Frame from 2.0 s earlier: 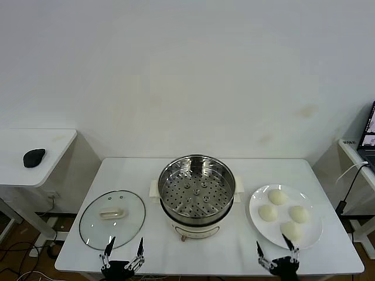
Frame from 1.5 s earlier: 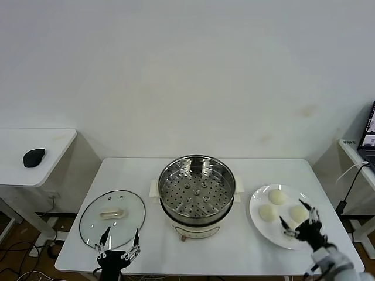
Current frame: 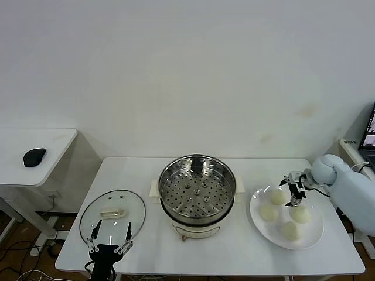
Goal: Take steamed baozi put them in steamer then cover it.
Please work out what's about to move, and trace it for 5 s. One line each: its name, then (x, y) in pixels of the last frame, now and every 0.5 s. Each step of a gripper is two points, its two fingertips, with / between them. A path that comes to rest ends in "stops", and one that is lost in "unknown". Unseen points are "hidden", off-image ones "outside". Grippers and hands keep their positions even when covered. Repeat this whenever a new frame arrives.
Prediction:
white baozi: (277, 197) (277, 197) (277, 196) (277, 180) (253, 151) (232, 159) (210, 166) (194, 173) stops
robot's left gripper: (102, 220)/(130, 222) (100, 219)/(129, 221) (100, 219)/(129, 221) (100, 219)/(129, 221) (98, 216)/(127, 217) (92, 216)/(122, 217) (89, 215)/(118, 215) (88, 214)/(118, 214) (87, 213)/(117, 213) (90, 211)/(119, 212) (90, 213)/(120, 214)
robot's right gripper: (280, 188)/(285, 207) (278, 190)/(282, 207) (279, 189)/(282, 202) (277, 165)/(280, 178) (230, 139)/(235, 152) (196, 156)/(207, 167) (188, 167)/(200, 174) (187, 167)/(205, 174) (203, 147)/(220, 163) (250, 159)/(260, 180) (271, 186)/(280, 208)

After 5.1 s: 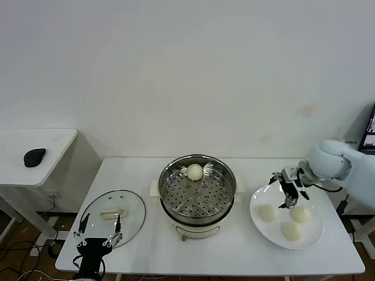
white baozi: (268, 212) (268, 212) (267, 212) (262, 203) (252, 184) (236, 169) (196, 174) (178, 185) (175, 187) stops
robot's right gripper: (273, 190)/(281, 212) (274, 199)/(281, 220) (268, 204)/(274, 222) (270, 204)/(274, 218) (267, 176)/(271, 191) (226, 161)/(228, 177) (192, 170)/(193, 185) (178, 179)/(179, 194) (190, 168)/(192, 190) (239, 167)/(246, 189) (282, 192)/(290, 215)

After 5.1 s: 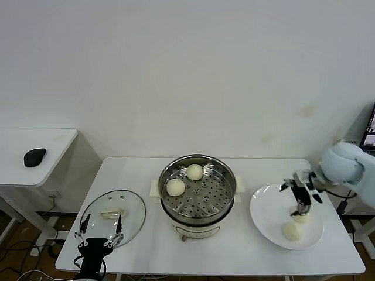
white baozi: (291, 231) (291, 231) (292, 230) (293, 228) (283, 201) (249, 173) (212, 181) (197, 197) (196, 204) stops
robot's left gripper: (91, 214)/(121, 215) (90, 215)/(120, 217) (89, 215)/(119, 216) (89, 214)/(118, 215) (89, 212)/(119, 213) (86, 210)/(116, 211) (84, 210)/(114, 210) (81, 209)/(112, 209) (81, 208)/(112, 208) (82, 206)/(113, 207) (84, 205)/(114, 206)
robot's right gripper: (287, 198)/(296, 221) (294, 217)/(303, 240) (291, 221)/(299, 243) (293, 221)/(298, 237) (284, 193)/(288, 209) (241, 159)/(247, 175) (200, 178)/(211, 192) (190, 196)/(205, 205) (187, 196)/(209, 206) (206, 167)/(222, 186) (264, 170)/(272, 193)

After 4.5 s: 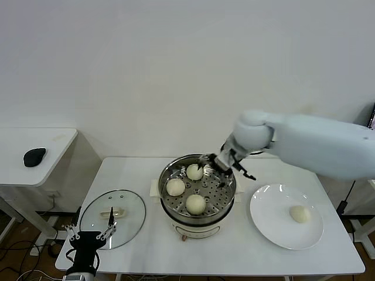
white baozi: (299, 214) (299, 214) (299, 214) (299, 214) (299, 206) (299, 198) (274, 180) (238, 163) (226, 174) (214, 185) (212, 187)
robot's right gripper: (206, 167)/(222, 186) (264, 170)/(272, 193) (302, 197)/(309, 220) (307, 204)/(313, 225) (300, 206)/(305, 223) (301, 197)/(305, 212) (277, 162)/(280, 178) (230, 155)/(233, 171) (218, 169)/(221, 185) (214, 178)/(217, 194) (213, 168)/(216, 190)

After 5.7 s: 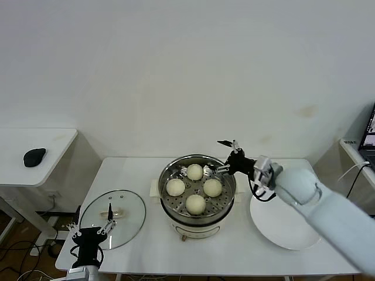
glass lid with cream handle: (112, 220) (112, 220) (112, 220) (112, 220) (112, 220) (112, 218) (108, 215) (103, 213) (102, 209) (121, 195) (140, 181)
robot's left gripper: (81, 205)/(110, 203) (75, 206)/(104, 208) (89, 213)/(103, 226) (97, 207)/(104, 221) (105, 196)/(110, 209) (106, 194)/(110, 204) (108, 198)/(109, 200) (106, 197)/(106, 198) (89, 188)/(90, 189) (92, 165)/(93, 167) (135, 155)/(135, 157)
robot's right gripper: (220, 142)/(206, 162) (284, 171)/(261, 179) (347, 200)/(318, 200) (367, 217)/(335, 213) (371, 224)/(338, 219) (367, 227)/(335, 222) (362, 228)/(331, 224) (359, 227)/(328, 223) (354, 224)/(324, 222) (339, 221)/(310, 220) (320, 219)/(293, 220)

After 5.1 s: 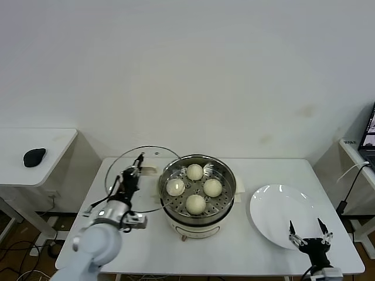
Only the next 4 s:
glass lid with cream handle: (144, 179) (166, 181) (188, 183) (197, 185) stops
robot's left gripper: (142, 154)/(142, 156) (174, 154)/(174, 155) (193, 158)/(194, 160) (196, 161)/(196, 163) (197, 161)/(197, 163) (196, 162)/(197, 166) (190, 161)/(194, 175) (148, 178)/(169, 194) (109, 217)/(138, 219)
robot's right gripper: (318, 219)/(291, 220) (313, 220)/(287, 222) (313, 221)/(287, 222) (313, 221)/(287, 223) (312, 222)/(287, 224) (311, 222)/(285, 224) (311, 222)/(285, 225) (310, 218)/(284, 221) (292, 229)/(267, 234)

